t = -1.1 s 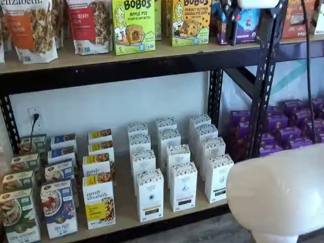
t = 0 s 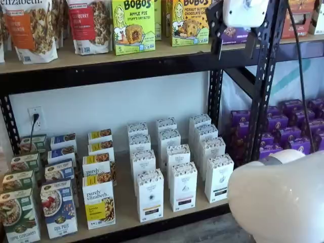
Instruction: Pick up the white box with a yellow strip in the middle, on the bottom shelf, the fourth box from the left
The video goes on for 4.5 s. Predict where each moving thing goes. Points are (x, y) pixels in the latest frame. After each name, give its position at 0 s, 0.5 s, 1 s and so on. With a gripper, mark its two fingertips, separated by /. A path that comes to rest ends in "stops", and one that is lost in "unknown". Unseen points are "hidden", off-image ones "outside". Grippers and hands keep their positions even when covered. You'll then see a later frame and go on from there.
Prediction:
gripper: (216, 56)/(247, 55) (208, 69)/(237, 67) (193, 91)/(221, 88) (186, 111)/(213, 107) (178, 128)/(203, 123) (172, 139)/(196, 135) (166, 151)/(190, 146) (162, 161)/(185, 156) (157, 171)/(179, 165) (150, 174)/(172, 168)

